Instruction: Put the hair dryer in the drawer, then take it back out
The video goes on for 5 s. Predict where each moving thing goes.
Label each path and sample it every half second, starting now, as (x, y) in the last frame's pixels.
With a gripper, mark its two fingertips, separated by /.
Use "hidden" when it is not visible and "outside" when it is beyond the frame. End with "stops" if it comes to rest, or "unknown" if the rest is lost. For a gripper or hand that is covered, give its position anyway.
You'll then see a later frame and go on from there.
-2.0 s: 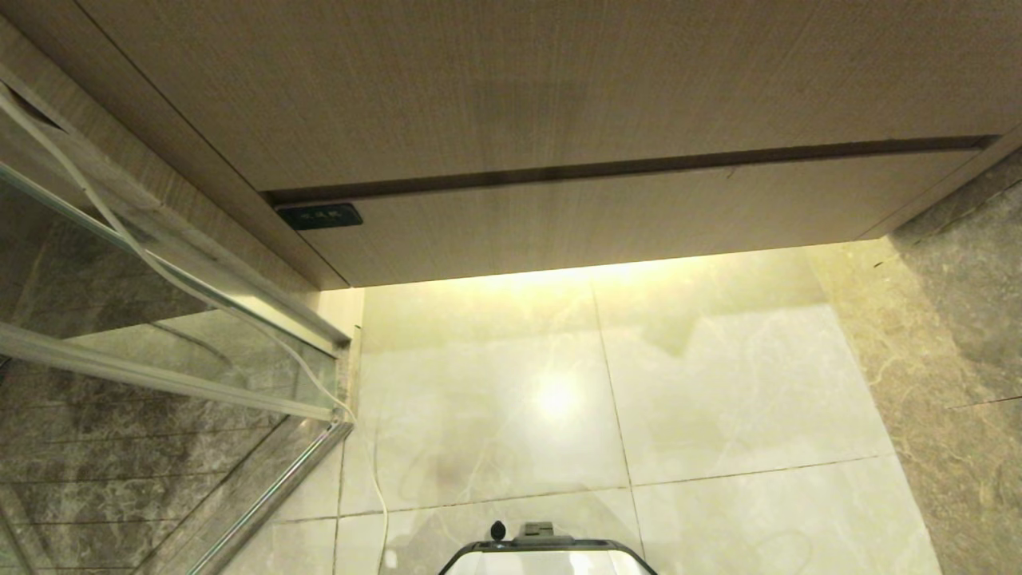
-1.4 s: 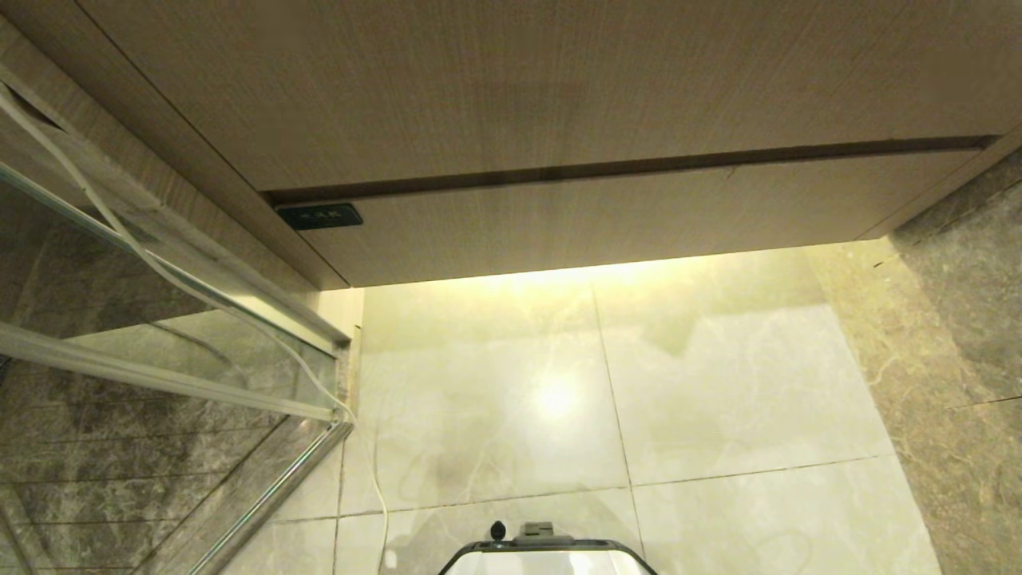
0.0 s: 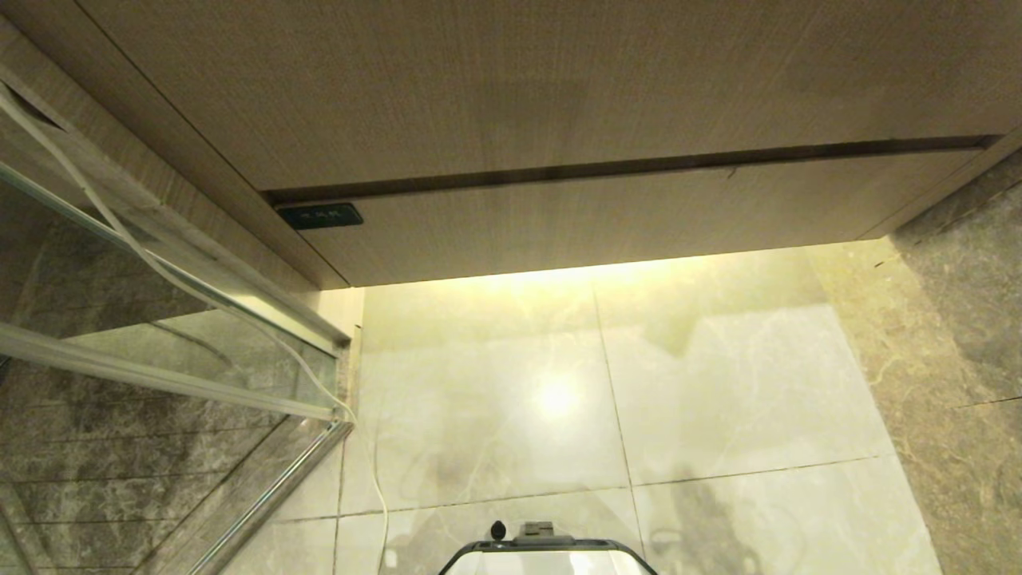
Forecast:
robot's right gripper: outside (908, 234)/(925, 221) (807, 331)/(828, 260) (746, 299)/(772, 219) (735, 239)/(771, 155) (723, 240)/(761, 159) (714, 245)/(748, 166) (713, 250)/(740, 172) (703, 234)/(731, 160) (698, 223)/(726, 153) (693, 223)/(720, 155)

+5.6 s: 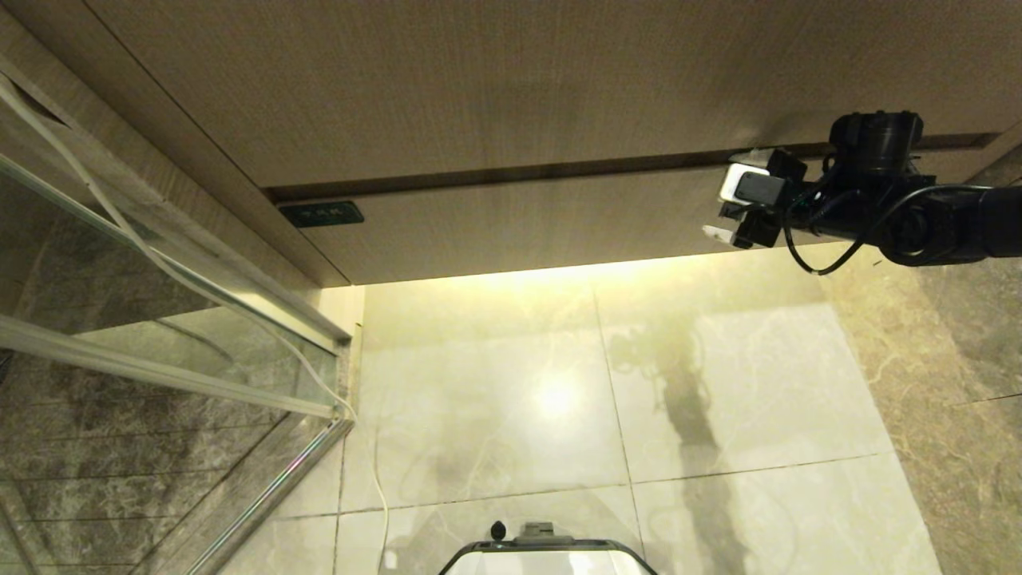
wooden drawer: (620, 216) (623, 233) (626, 251) (629, 263) (633, 276) (636, 294) (640, 316) (643, 335) stops
robot's right gripper: (715, 241)/(741, 175) (726, 255)/(752, 189) (736, 271)/(762, 201) (792, 280)/(824, 196) (986, 408)/outside outside outside outside outside outside outside

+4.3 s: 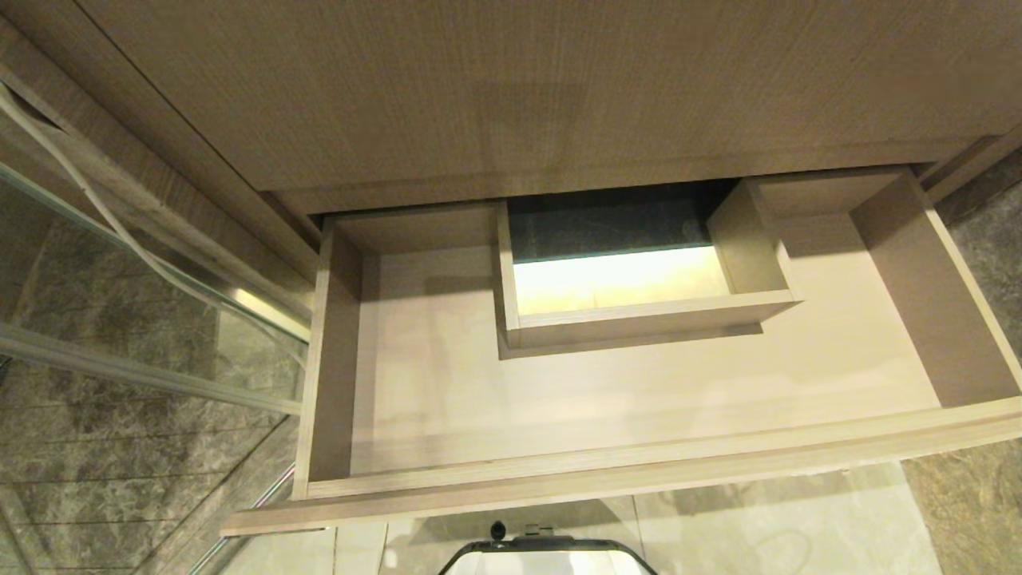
wooden drawer: (644, 342) (644, 342) (644, 342) (644, 342) (644, 342) (644, 342) (644, 342) (641, 349) (631, 358) (620, 368) (615, 375)
white hair dryer: hidden hidden hidden hidden hidden hidden hidden hidden hidden (851, 19) (810, 68)

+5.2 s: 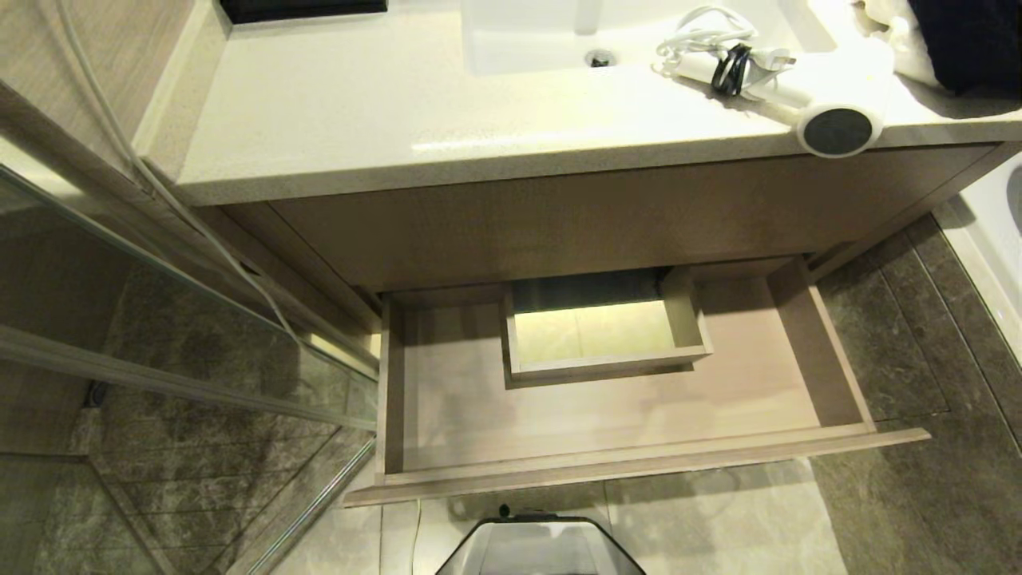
wooden drawer: (613, 377) (613, 380) (612, 382) (612, 388) (617, 427) (621, 465) (623, 476) stops
white hair dryer: (792, 89) (789, 96) (785, 103) (784, 112) (816, 158) (849, 217) (858, 233) stops

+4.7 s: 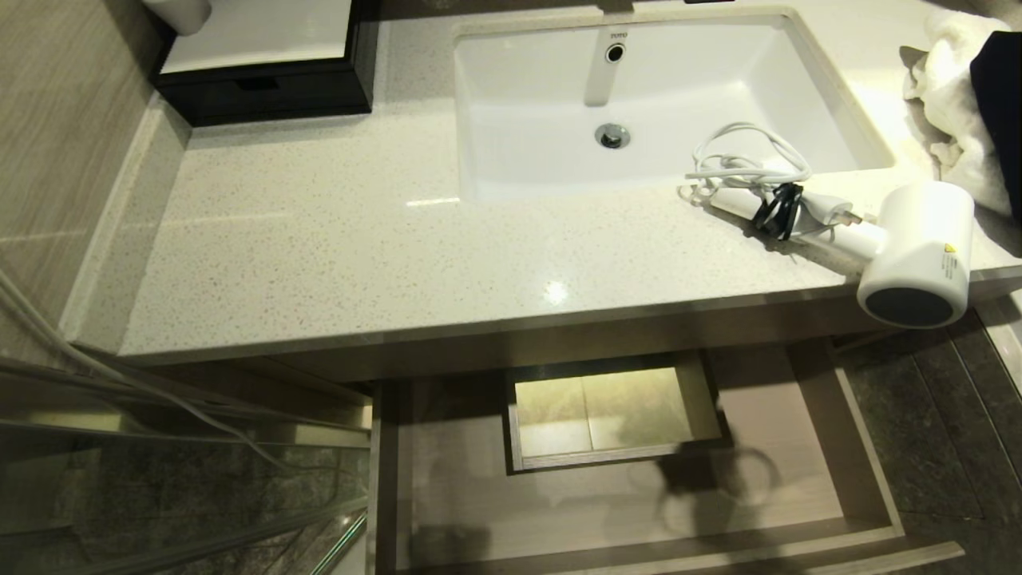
white hair dryer: (858, 233) (858, 233) (858, 233) (858, 233) (858, 233) (858, 233) (863, 234) (878, 224) (898, 206) (947, 199) (998, 199)
robot's right gripper: outside (1009, 248)/outside (950, 273)/(970, 195) (901, 277)/(912, 195) (854, 271)/(868, 195) (829, 273)/(844, 201) (814, 271)/(830, 202) (822, 249)/(830, 218) (847, 228)/(857, 200) (896, 216)/(915, 191) (957, 225)/(982, 197)

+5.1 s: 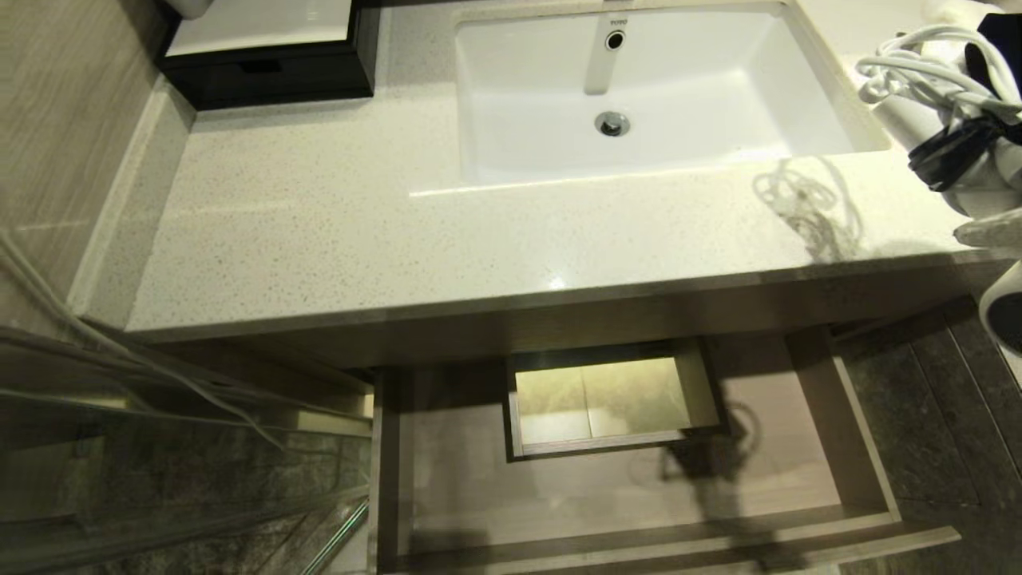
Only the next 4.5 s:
wooden drawer: (621, 463) (616, 422) (612, 383) (609, 358) (612, 353) (618, 347) (626, 339) (634, 331) (641, 329) (644, 337)
white hair dryer: (1011, 200) (1020, 215) (1020, 233) (1020, 237) (1020, 241) (1020, 254) (1020, 265) (1020, 276) (1020, 286) (1020, 289)
robot's right gripper: (969, 227)/(994, 197) (1016, 250)/outside outside outside outside outside outside outside stops

